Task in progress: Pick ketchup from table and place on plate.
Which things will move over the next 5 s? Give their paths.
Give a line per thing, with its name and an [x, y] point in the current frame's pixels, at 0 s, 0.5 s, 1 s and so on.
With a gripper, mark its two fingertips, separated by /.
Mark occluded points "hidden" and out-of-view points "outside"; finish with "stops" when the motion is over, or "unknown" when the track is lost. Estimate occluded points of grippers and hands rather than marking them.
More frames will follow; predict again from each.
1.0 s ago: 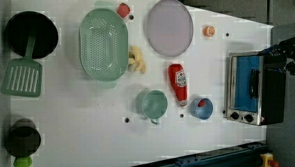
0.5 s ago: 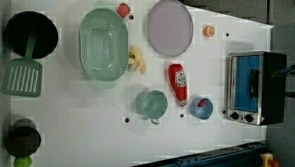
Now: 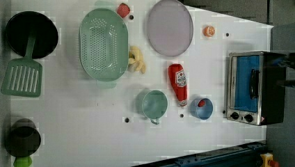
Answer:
red ketchup bottle: [178, 83] [178, 83] [178, 83] [178, 83] [178, 83] [178, 80] [179, 85] [200, 84] [236, 61] [221, 44] [206, 26]
black robot gripper: [264, 67]/[277, 83] [218, 75]/[235, 81] [202, 81]/[218, 81] [192, 83]/[208, 82] [175, 89]/[189, 87] [169, 87]/[182, 85] [172, 90]/[183, 88] [193, 91]/[205, 89] [224, 67]/[240, 66] [210, 50]/[224, 48] [196, 32]/[209, 30]

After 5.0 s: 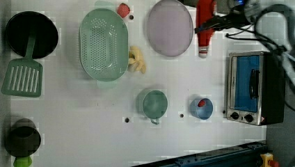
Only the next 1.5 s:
red ketchup bottle: [205, 25] [184, 30] [177, 32] [176, 33]
black robot gripper: [195, 31]/[208, 29] [176, 36]/[187, 34] [170, 33]/[184, 35] [193, 21]/[208, 31]

